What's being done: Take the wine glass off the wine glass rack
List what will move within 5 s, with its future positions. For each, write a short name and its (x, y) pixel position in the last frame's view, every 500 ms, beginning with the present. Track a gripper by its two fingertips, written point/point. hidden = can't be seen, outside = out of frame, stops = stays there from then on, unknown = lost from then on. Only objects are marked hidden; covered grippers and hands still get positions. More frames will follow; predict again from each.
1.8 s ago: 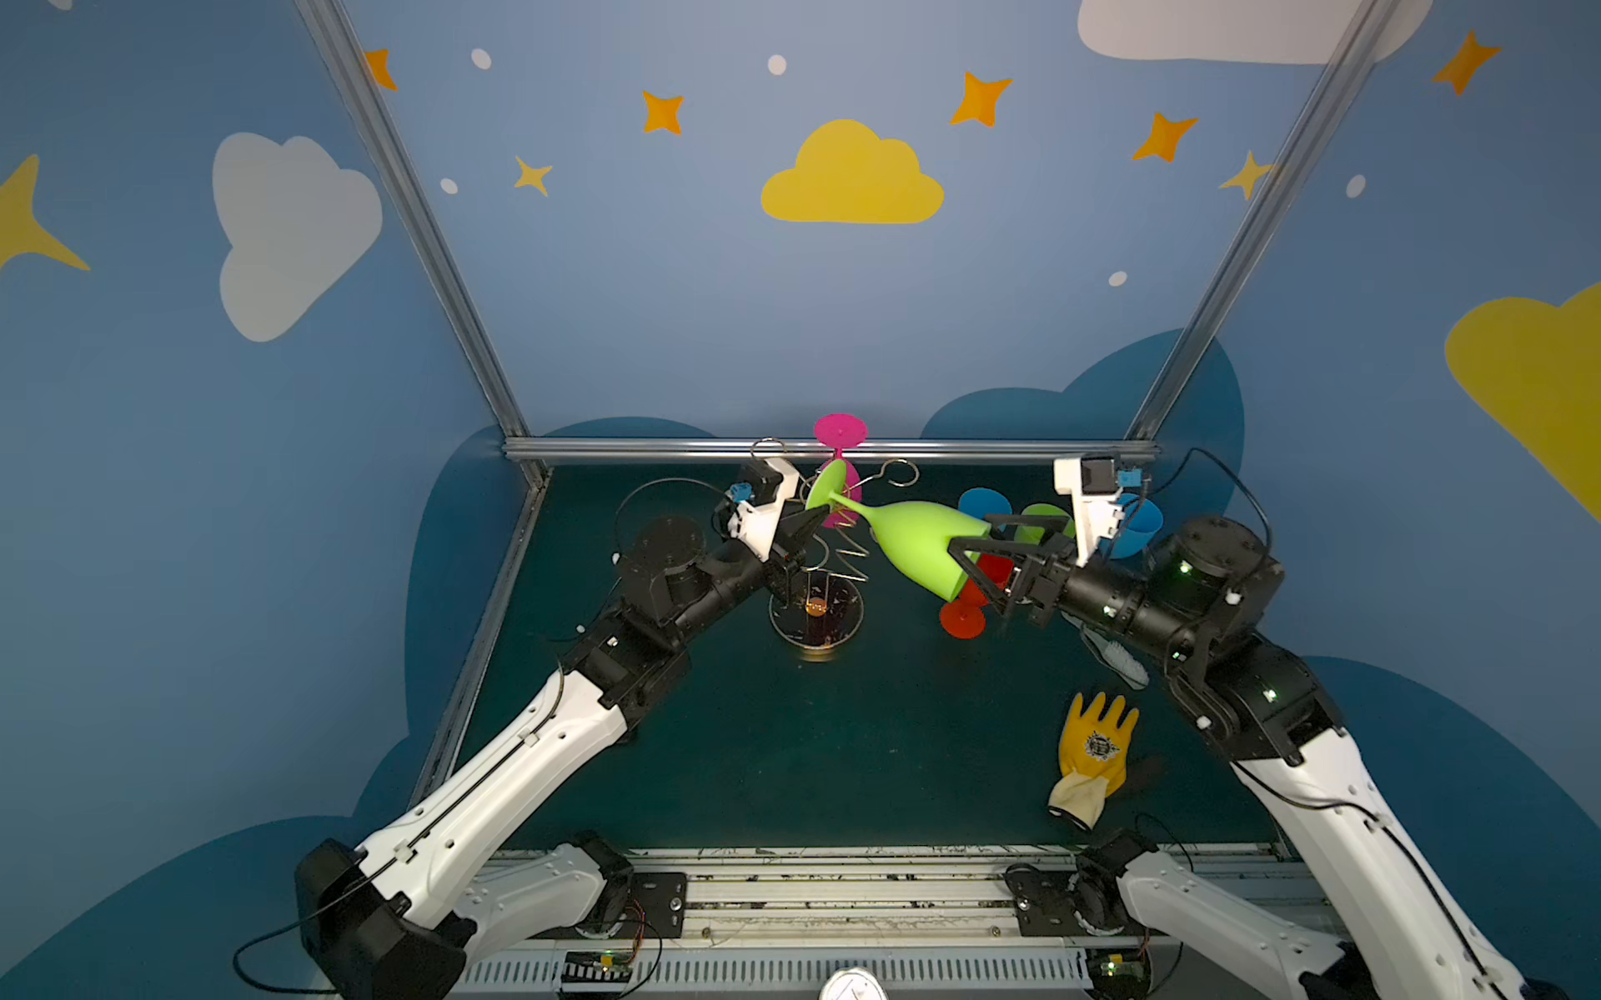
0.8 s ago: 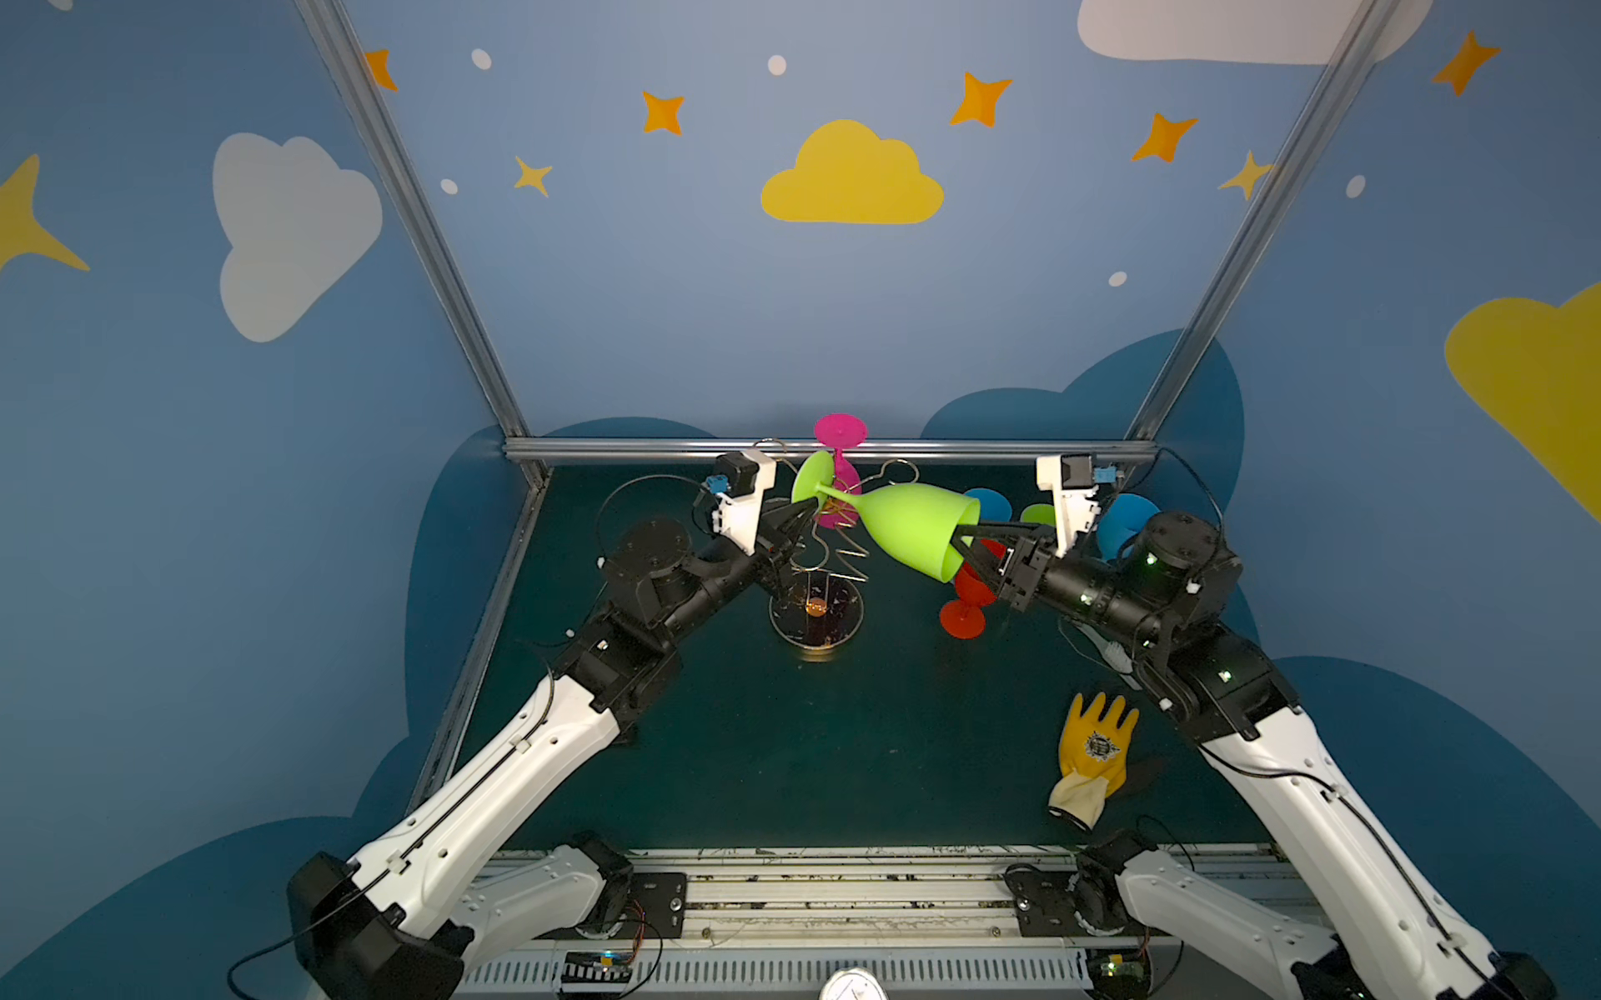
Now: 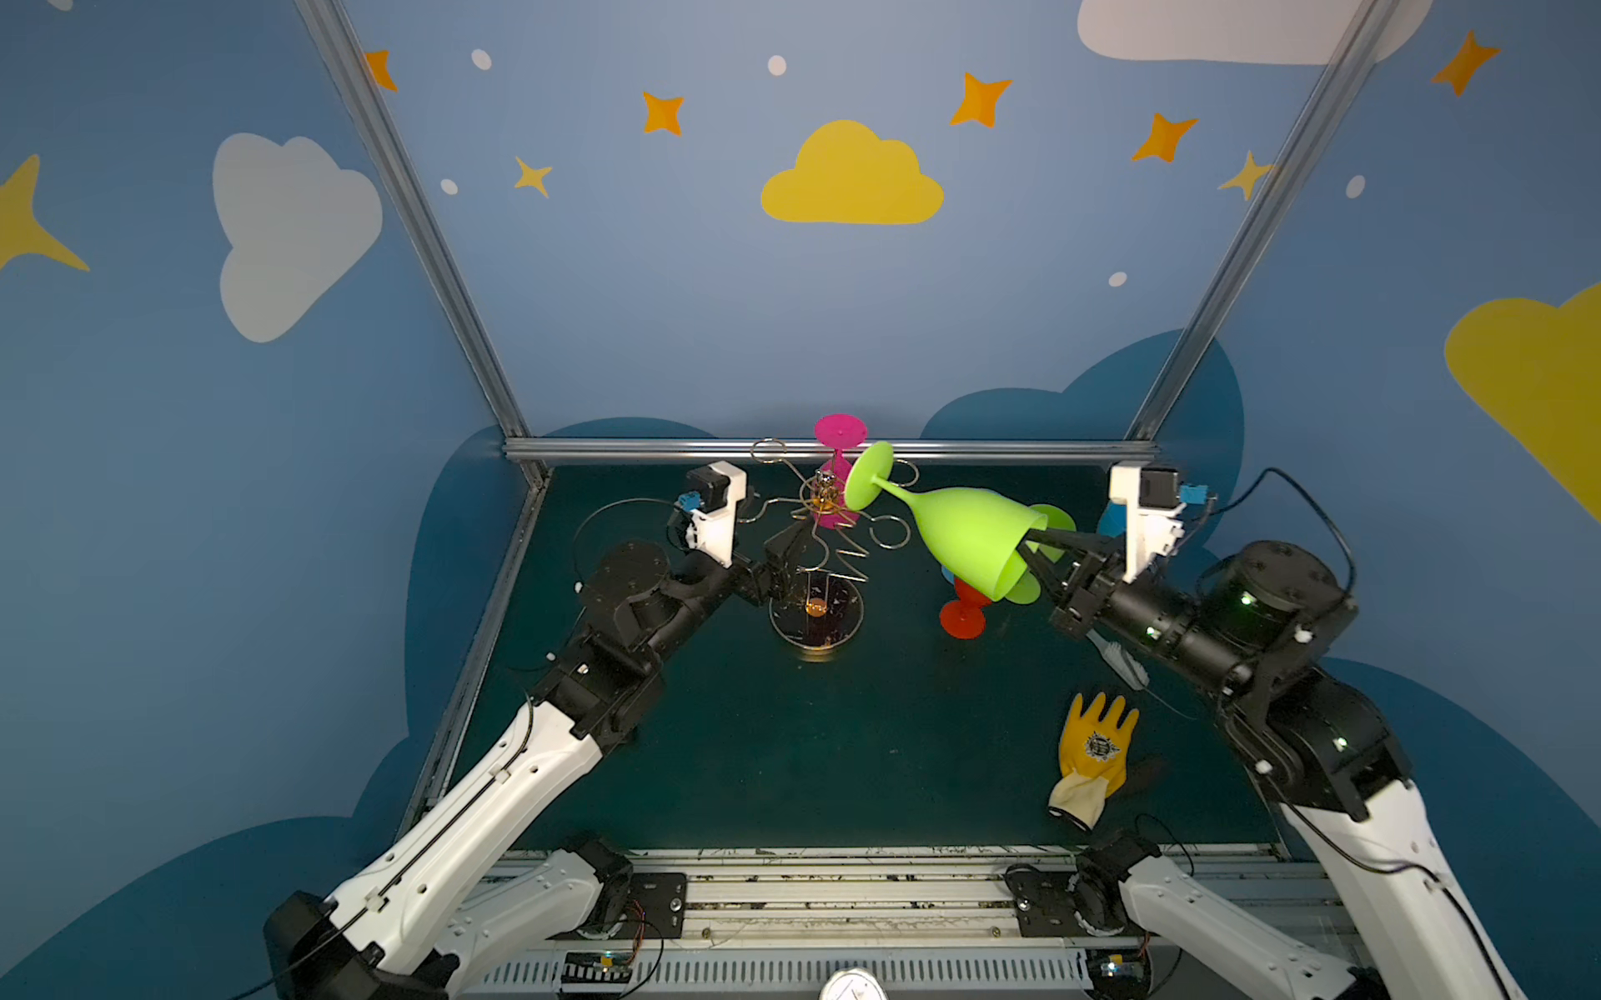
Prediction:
green wine glass: (963, 525) (994, 615) (987, 657) (952, 652) (933, 642) (925, 632) stops
left gripper: (793, 520)/(810, 527) (698, 525)/(706, 533) (644, 529)/(650, 535) stops
right gripper: (1016, 545)/(1028, 532) (1041, 618)/(1052, 609) (1025, 648)/(1034, 639) (980, 634)/(987, 624) (956, 624)/(963, 616) (948, 618)/(955, 610) (950, 595)/(958, 577) (943, 528)/(949, 511) (913, 461)/(916, 450) (882, 433)/(883, 423) (861, 421)/(861, 411)

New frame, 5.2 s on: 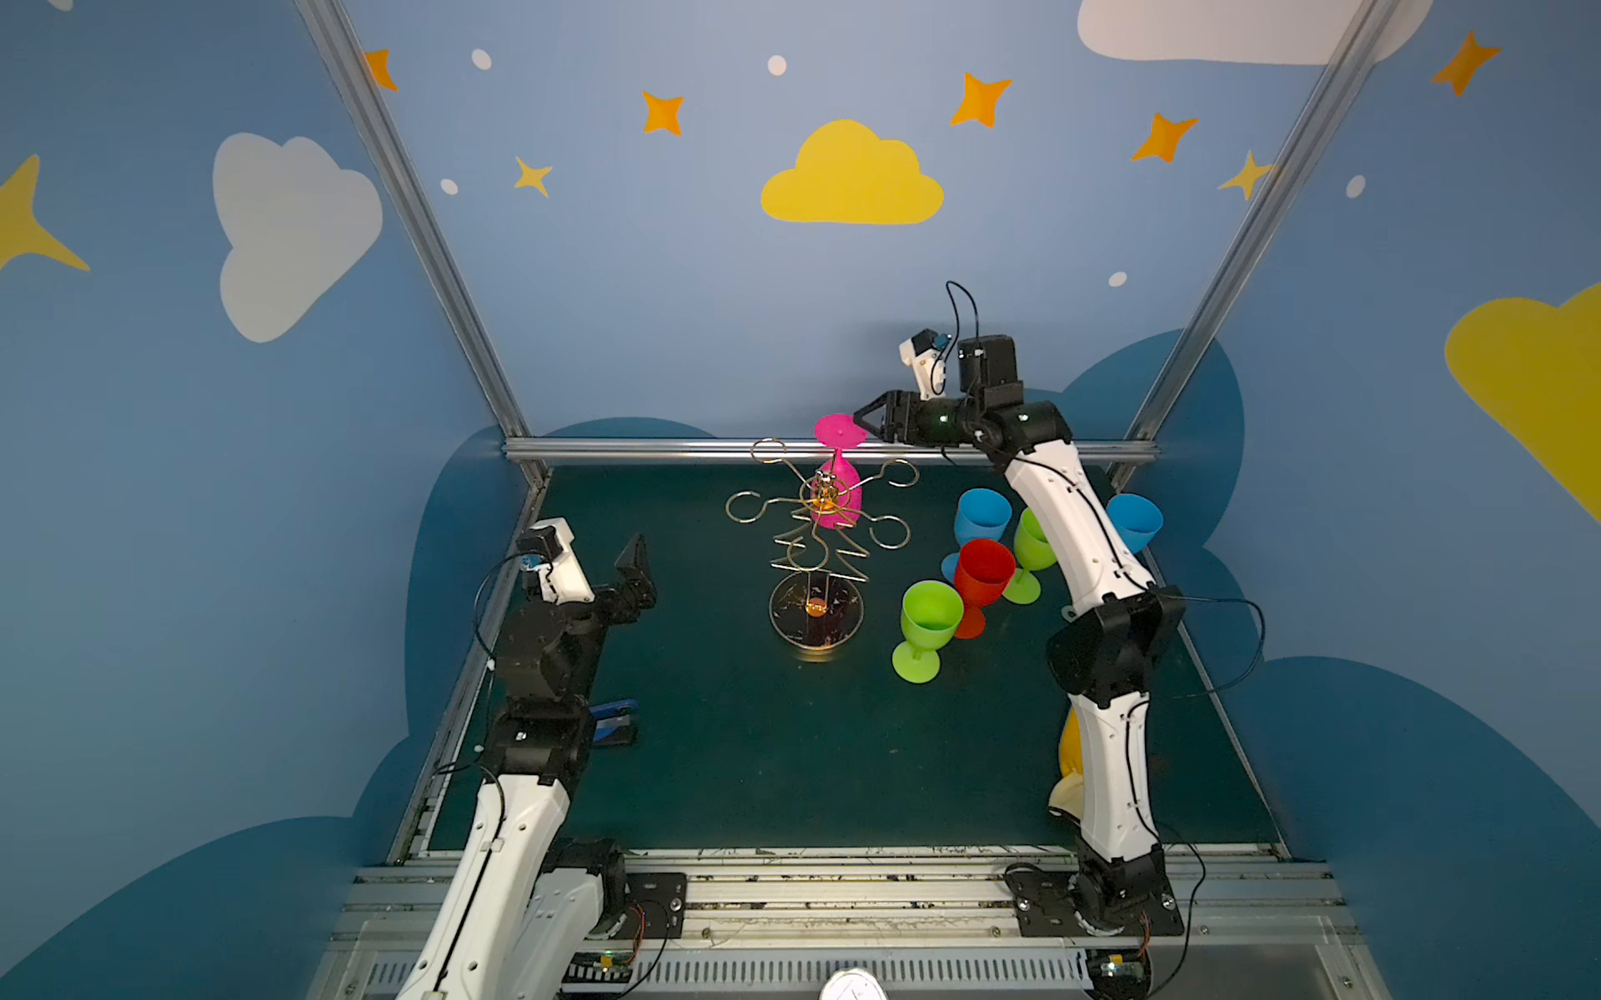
pink wine glass: (838, 475) (838, 475) (841, 472) (853, 442) (852, 440) (847, 438) (844, 447) (845, 461) (852, 469) (888, 453) (953, 404)
left gripper: (635, 532)/(643, 537) (635, 532)/(643, 537) (635, 532)/(643, 537) (635, 532)/(643, 537) (635, 532)/(643, 537) (635, 532)/(643, 537) (635, 532)/(643, 537) (635, 532)/(643, 537) (635, 532)/(643, 537) (635, 532)/(643, 537) (616, 497)/(670, 501)
right gripper: (856, 420)/(856, 410) (843, 427)/(843, 417) (845, 425)/(845, 420) (850, 412)/(850, 407) (848, 411)/(848, 406) (850, 407)/(850, 402) (850, 415)/(850, 410) (853, 426)/(853, 421) (860, 434)/(860, 429) (897, 418)/(897, 413) (965, 380)/(968, 373)

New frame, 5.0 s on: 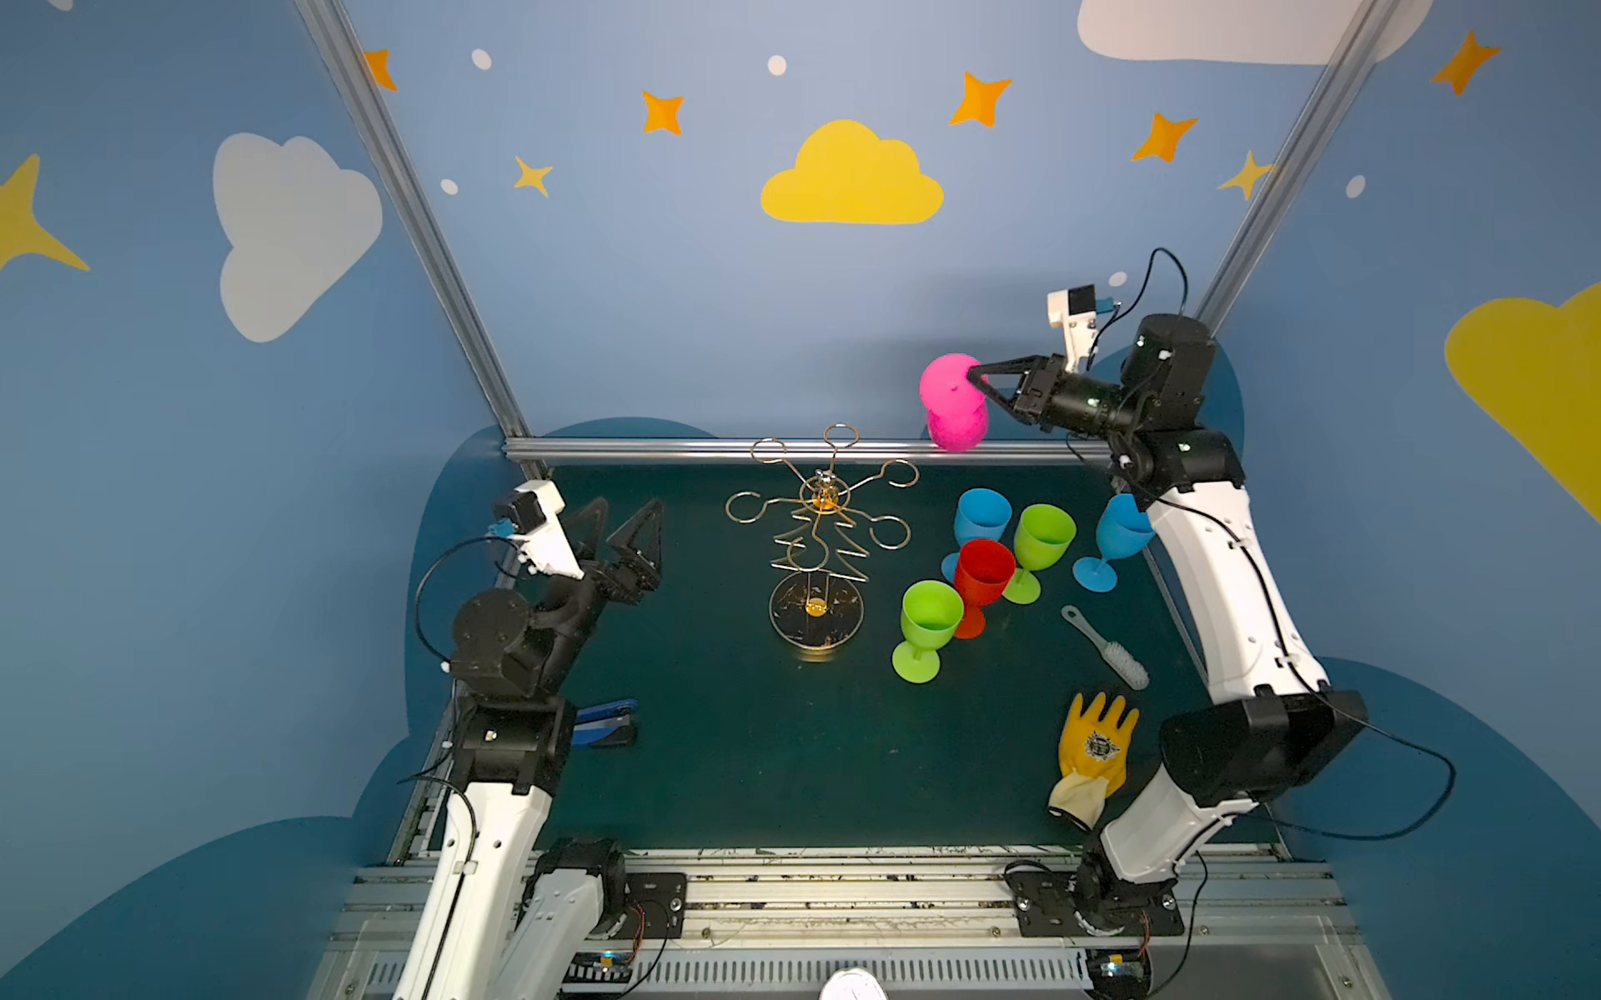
pink wine glass: (953, 403) (948, 425) (908, 475) (886, 485) (876, 475) (865, 467) (867, 475) (870, 477) (876, 478) (922, 484) (927, 518)
left gripper: (605, 497)/(660, 500) (773, 485)/(800, 510) (856, 490)/(870, 527) (858, 495)/(883, 522) (866, 502)/(876, 510) (836, 471)/(846, 477) (833, 465)/(843, 470) (833, 463)/(843, 468) (828, 458)/(839, 464) (797, 470)/(815, 488) (811, 524)/(838, 537)
right gripper: (966, 377)/(968, 370) (958, 417)/(963, 410) (916, 480)/(921, 472) (888, 497)/(893, 490) (883, 505)/(906, 480) (912, 538)/(956, 476) (880, 535)/(922, 461) (857, 520)/(897, 441) (854, 511)/(896, 452) (903, 529)/(942, 479) (910, 565)/(950, 523)

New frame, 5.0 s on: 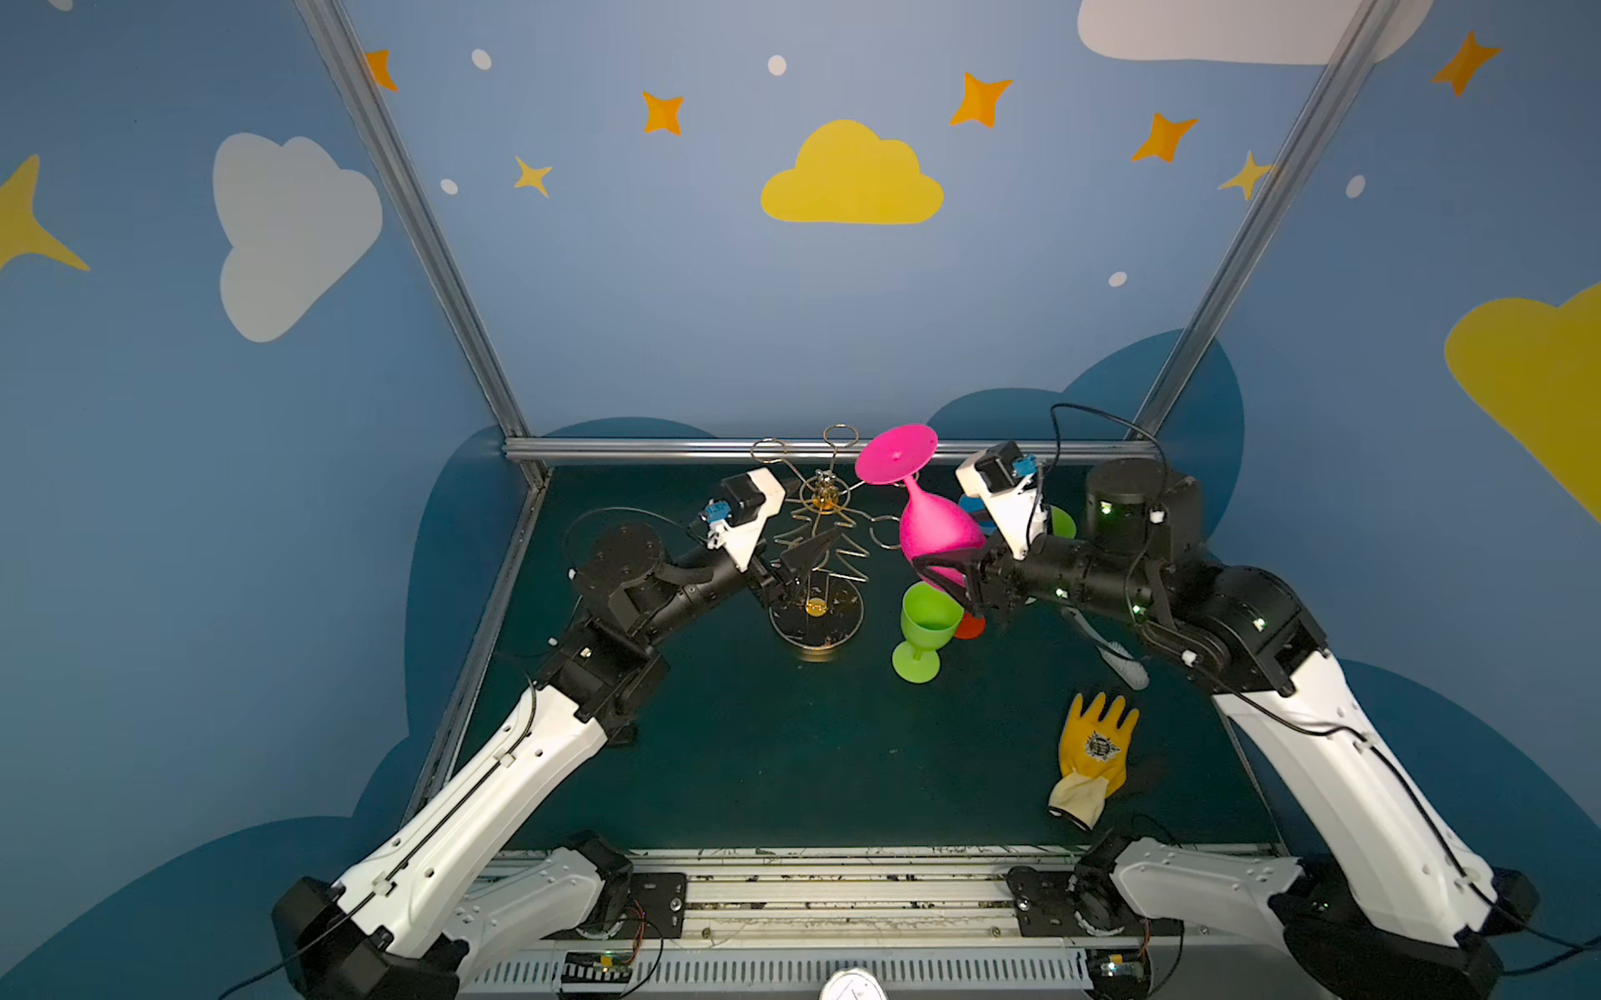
pink wine glass: (931, 515) (882, 556) (877, 566) (868, 572) (858, 569) (856, 566) (883, 558) (892, 609) (891, 683) (879, 711) (860, 698)
left gripper: (810, 525)/(838, 537) (814, 508)/(836, 529) (804, 511)/(819, 525) (788, 515)/(797, 523) (767, 519)/(774, 524) (764, 519)/(771, 524) (701, 518)/(756, 543) (658, 537)/(710, 558) (631, 565)/(654, 570) (616, 575)/(626, 573) (609, 577)/(620, 572)
right gripper: (913, 562)/(953, 520) (872, 598)/(910, 555) (868, 601)/(910, 552) (889, 593)/(931, 545) (934, 570)/(968, 536) (917, 571)/(930, 552) (942, 571)/(951, 554) (941, 614)/(950, 599) (924, 674)/(932, 663) (891, 696)/(899, 686) (868, 682)/(876, 673)

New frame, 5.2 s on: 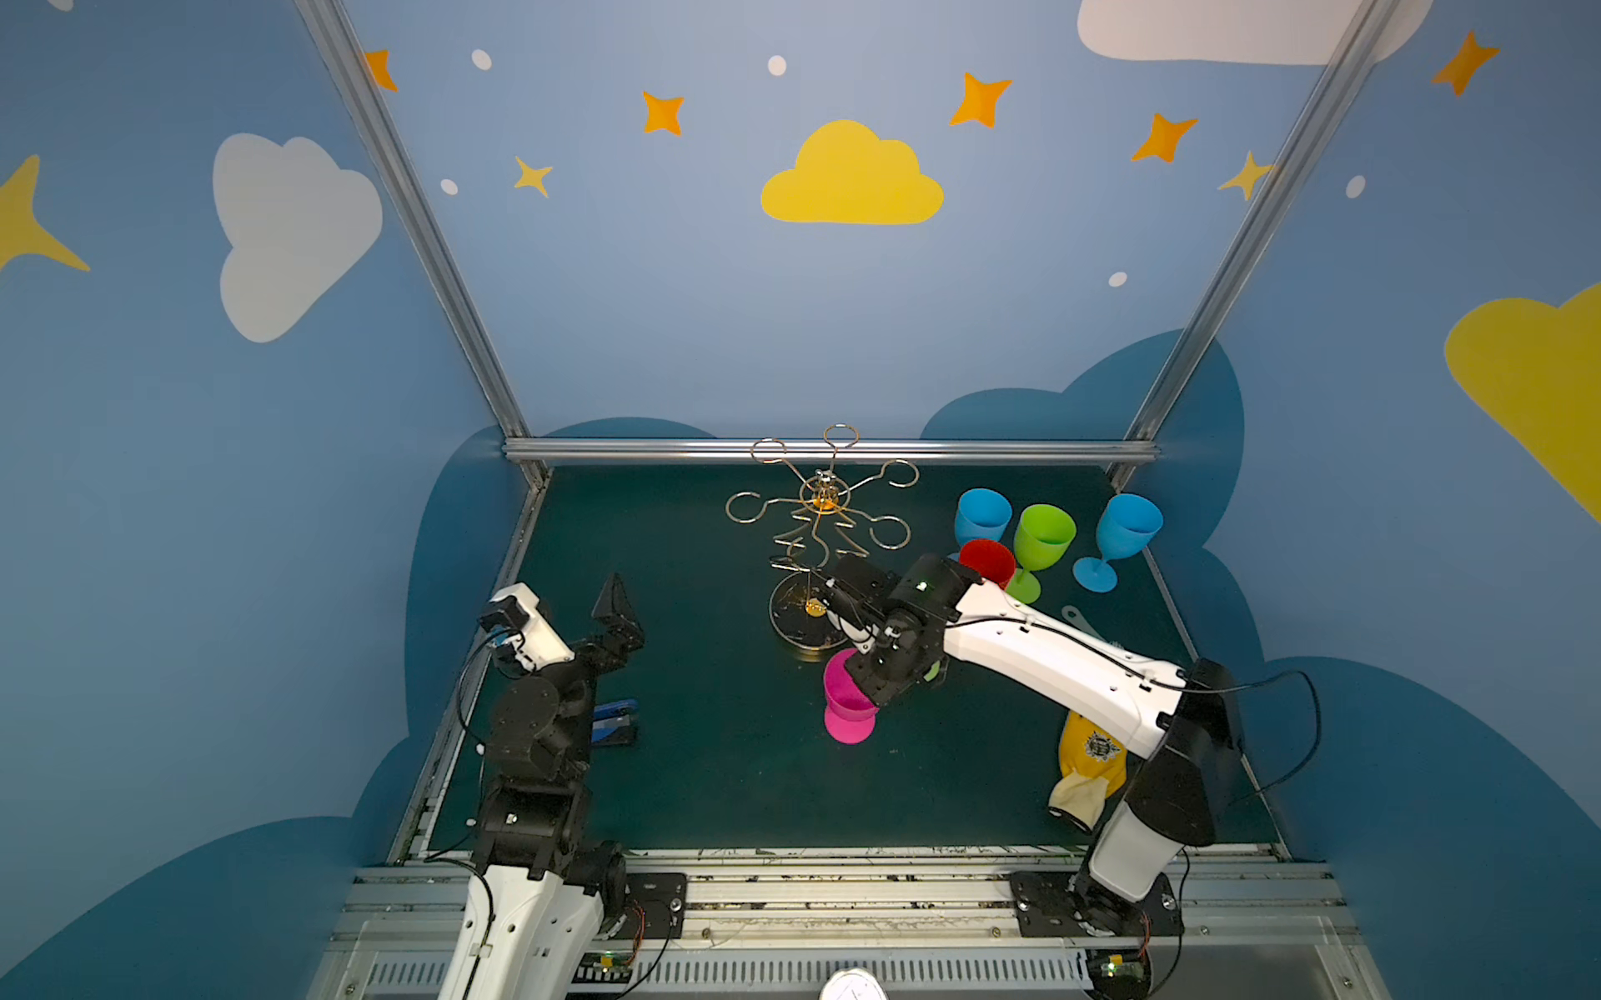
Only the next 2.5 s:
left gripper: (605, 577)/(618, 572) (623, 597)/(636, 596) (650, 627)/(663, 631) (660, 637)/(673, 642) (658, 626)/(671, 634) (660, 610)/(673, 618)
right gripper: (858, 675)/(866, 667) (919, 658)/(929, 647) (1006, 641)/(1016, 629) (1020, 658)/(1031, 646) (1015, 634)/(1028, 621) (1011, 618)/(1023, 605)

